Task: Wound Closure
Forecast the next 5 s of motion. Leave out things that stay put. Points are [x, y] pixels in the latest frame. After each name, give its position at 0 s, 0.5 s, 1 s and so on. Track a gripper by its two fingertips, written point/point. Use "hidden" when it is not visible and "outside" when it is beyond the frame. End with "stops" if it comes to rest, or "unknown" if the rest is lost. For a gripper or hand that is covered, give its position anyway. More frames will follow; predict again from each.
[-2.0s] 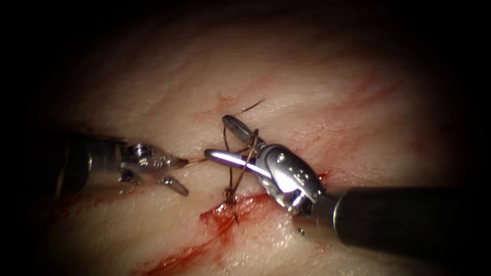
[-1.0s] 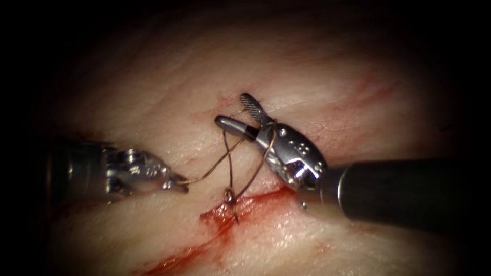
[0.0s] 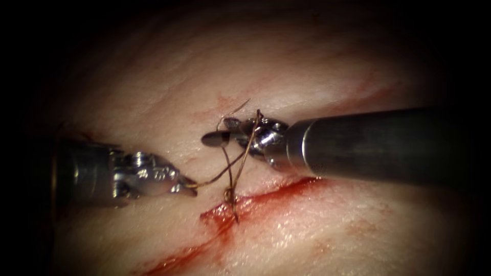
long brown suture thread: [227, 167] [224, 168] [220, 169] [218, 170] [221, 168] [209, 153] [199, 132] [194, 107] [192, 99] [192, 108] [193, 111]
short brown suture tail: [224, 118] [214, 122] [203, 127] [196, 130] [199, 129] [209, 160] [238, 213] [262, 244] [247, 256] [230, 248] [223, 245]
left gripper: [196, 184]/[196, 194] [194, 185]/[194, 195] [192, 186]/[192, 196] [190, 187]/[190, 196] [189, 186]/[189, 196] [183, 160]/[183, 169] [180, 109]/[179, 117] [181, 51]/[180, 58] [181, 19]/[180, 24] outside outside
right gripper: [225, 121]/[203, 140] [214, 121]/[192, 140] [204, 121]/[182, 140] [196, 121]/[176, 139] [195, 124]/[189, 132] [210, 159]/[207, 166] [243, 215]/[240, 222] [262, 248]/[259, 255] [249, 266]/[247, 273] outside [250, 210]/[232, 253]

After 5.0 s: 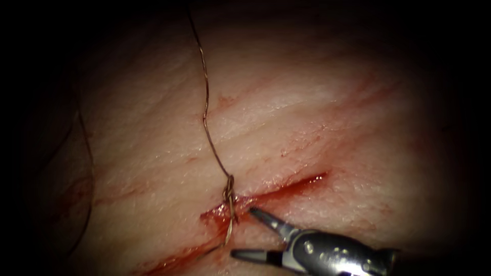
long brown suture thread: [193, 111] [195, 111] [195, 111] [197, 111] [196, 110] [192, 104] [189, 100] [191, 100] [193, 100] [201, 100] [207, 100]
short brown suture tail: [223, 245] [223, 245] [225, 245] [226, 244] [219, 244] [227, 257] [232, 268] [231, 268] [231, 266] [224, 263] [218, 261]
right gripper: [250, 210]/[232, 253] [213, 207]/[206, 251] [204, 233]/[205, 272] [219, 228]/[219, 258] [213, 243]/[212, 251] [224, 261]/[224, 265] [232, 275]/[232, 275] outside outside outside [273, 177]/[277, 223]

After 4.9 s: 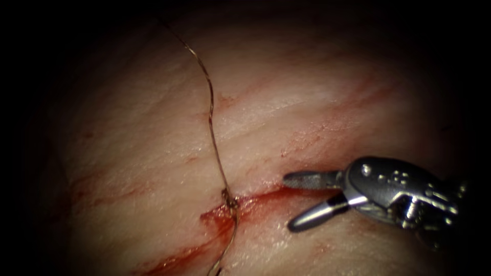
long brown suture thread: [207, 100] [208, 100] [206, 100] [203, 100] [202, 100] [197, 100] [211, 71] [223, 47] [195, 89] [192, 95] [215, 77]
left gripper: outside outside outside outside outside outside outside outside [220, 36]/[222, 44] [242, 39]/[249, 66] [219, 60]/[222, 108]
right gripper: [284, 180]/[289, 228] [229, 164]/[228, 202] [216, 159]/[216, 192] [184, 156]/[185, 189] [180, 162]/[181, 194] [178, 170]/[178, 198] [175, 172]/[176, 196] [225, 162]/[227, 199] [310, 171]/[312, 212] [322, 192]/[323, 233] [308, 201]/[309, 241]

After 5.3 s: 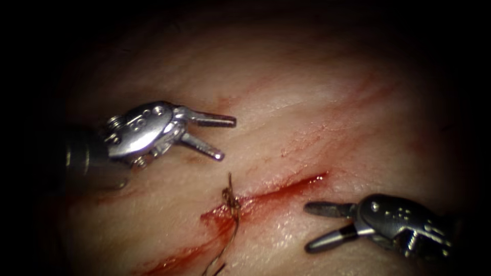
long brown suture thread: hidden hidden hidden [117, 66] [118, 57] [127, 52] hidden hidden hidden hidden hidden
short brown suture tail: [215, 261] [215, 261] [216, 261] [216, 261] [221, 255] [218, 238] [207, 192] [203, 178] [202, 174] [201, 173] [197, 168]
left gripper: [236, 122]/[222, 157] [232, 165]/[215, 197] [228, 208]/[208, 236] [225, 251]/[201, 275] [224, 249]/[211, 265] [226, 227]/[221, 235] [222, 180]/[219, 189] [214, 166]/[211, 176] [213, 163]/[209, 173] [213, 162]/[209, 172] [208, 160]/[205, 170]
right gripper: [305, 207]/[306, 248] [303, 209]/[305, 250] [302, 211]/[304, 252] [301, 212]/[302, 255] [298, 215]/[300, 256] [295, 219]/[298, 259] [242, 209]/[242, 249] [212, 187]/[207, 229] [184, 178]/[181, 218] [181, 178]/[180, 218] [176, 185]/[175, 208]

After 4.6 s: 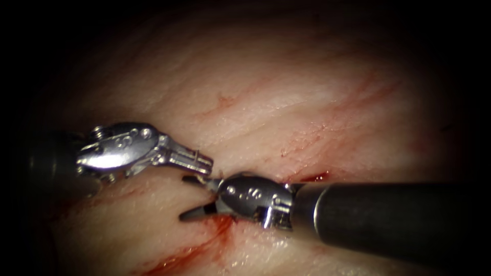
long brown suture thread: hidden hidden hidden hidden hidden [105, 56] hidden hidden [156, 61] [138, 67] [125, 75]
short brown suture tail: [201, 172] [196, 167] [158, 196] [125, 209] [118, 202] [122, 206] [130, 213] [133, 215] stops
left gripper: [213, 162]/[209, 172] [206, 159]/[204, 169] [165, 192]/[162, 201] [133, 209]/[130, 218] [121, 176]/[118, 208] [134, 122]/[134, 190] [184, 89]/[194, 159] [223, 100]/[236, 167] [255, 142]/[267, 200] [261, 169]/[272, 223] [256, 181]/[267, 234]
right gripper: [182, 179]/[180, 218] [175, 186]/[174, 205] [199, 189]/[195, 222] [258, 182]/[249, 229] [299, 174]/[287, 221] [294, 170]/[282, 217] [284, 161]/[272, 210] [273, 137]/[260, 189] [262, 103]/[247, 158] [250, 93]/[236, 148] [232, 103]/[222, 154]

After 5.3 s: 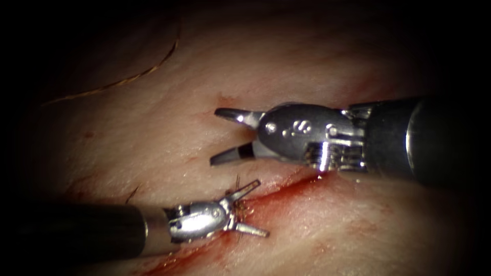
long brown suture thread: [132, 77] [130, 91] [121, 90] [132, 97] [153, 118] [292, 211] [269, 196] [245, 180] [240, 149] [234, 118] [230, 100]
left gripper: [259, 182]/[269, 235] [261, 184]/[269, 235] [261, 185]/[269, 235] [258, 183]/[266, 232] [251, 178]/[259, 227] [222, 153]/[232, 203] [195, 156]/[201, 211] [169, 159]/[170, 219] [184, 129]/[185, 169] [199, 99]/[200, 119] [208, 81]/[209, 90]
right gripper: [215, 112]/[210, 162] [154, 51]/[150, 110] [103, 56]/[104, 116] [123, 67]/[125, 115] [156, 110]/[157, 125] [424, 111]/[425, 118] outside outside outside outside outside

